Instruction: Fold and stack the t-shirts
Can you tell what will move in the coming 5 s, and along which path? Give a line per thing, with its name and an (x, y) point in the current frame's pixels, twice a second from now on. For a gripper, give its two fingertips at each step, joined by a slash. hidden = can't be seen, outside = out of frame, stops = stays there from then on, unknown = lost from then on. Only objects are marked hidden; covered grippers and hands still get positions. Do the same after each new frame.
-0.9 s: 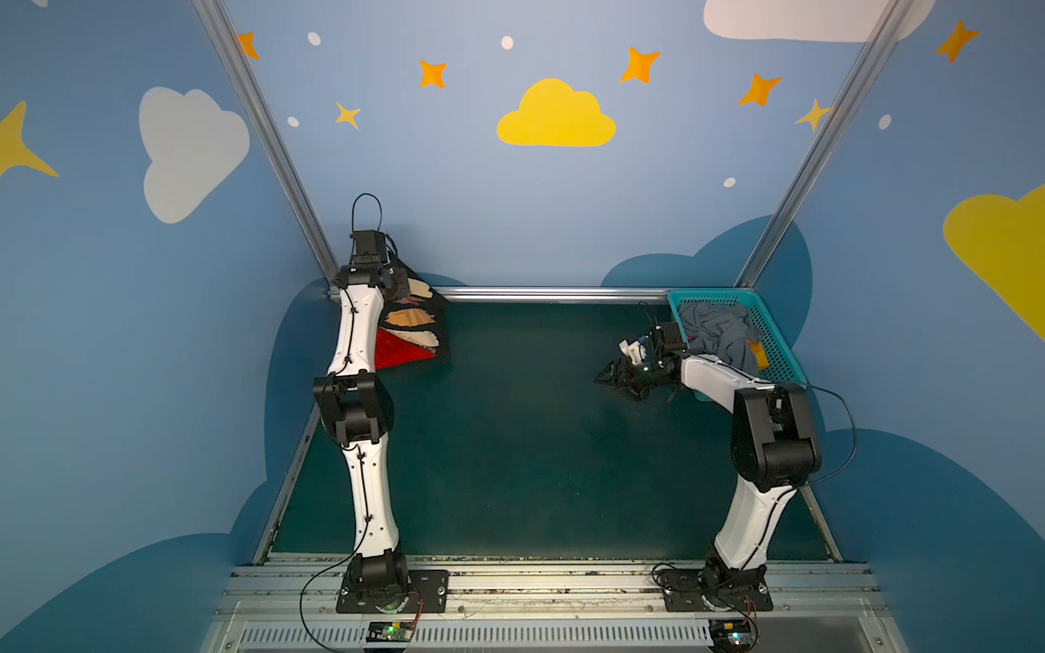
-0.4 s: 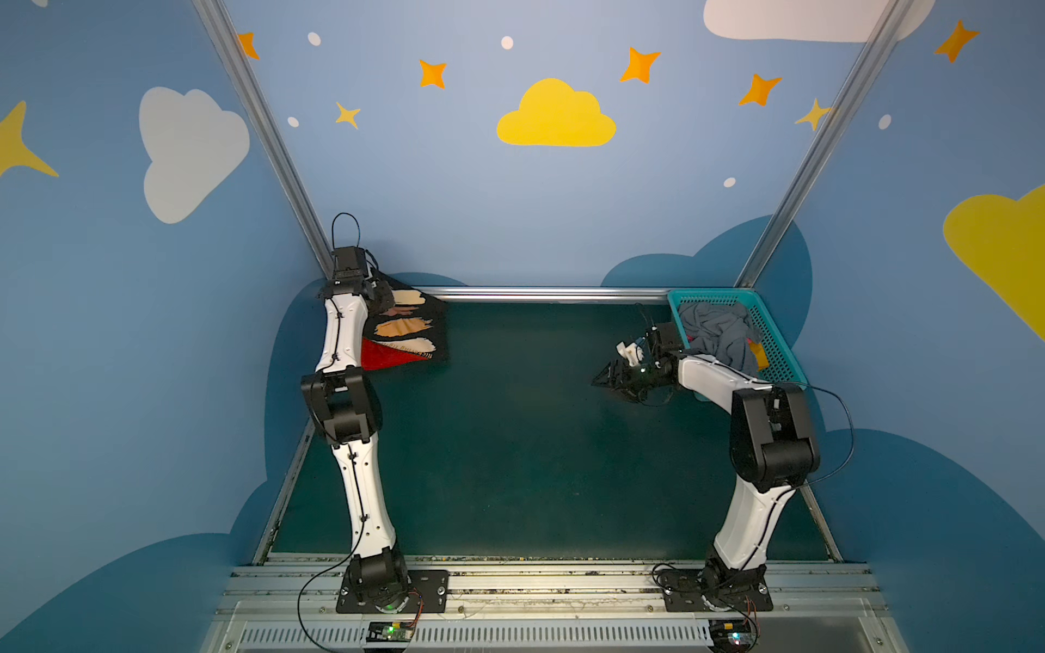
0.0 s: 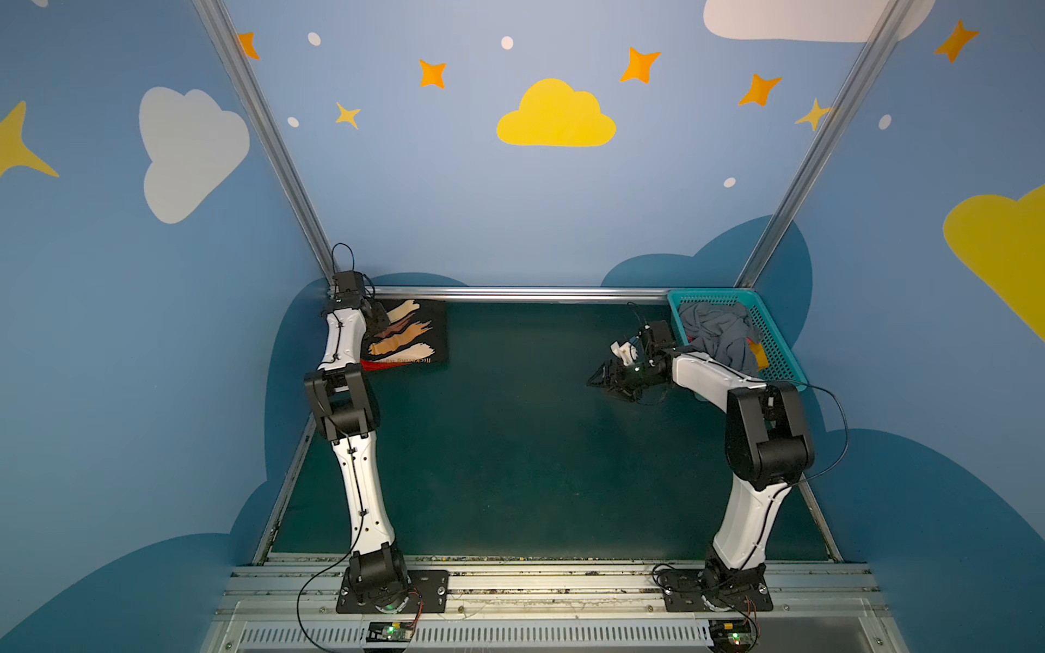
left gripper: (384, 320)/(382, 313) (381, 321)/(377, 312) (374, 292)/(366, 278) (402, 318)/(397, 307) (421, 336)/(418, 328) (415, 335)/(412, 329) (406, 305)/(404, 297) (427, 307)/(422, 286) (429, 359)/(423, 334) (430, 402)/(426, 381) (440, 418)/(438, 399)
right gripper: (586, 382)/(593, 372) (585, 384)/(591, 374) (581, 382)/(588, 372) (577, 384)/(584, 374) (570, 388)/(577, 378) (565, 391)/(572, 382) (564, 387)/(570, 377) (606, 369)/(604, 355) (652, 392)/(651, 372) (674, 417)/(677, 392) (669, 424)/(674, 401)

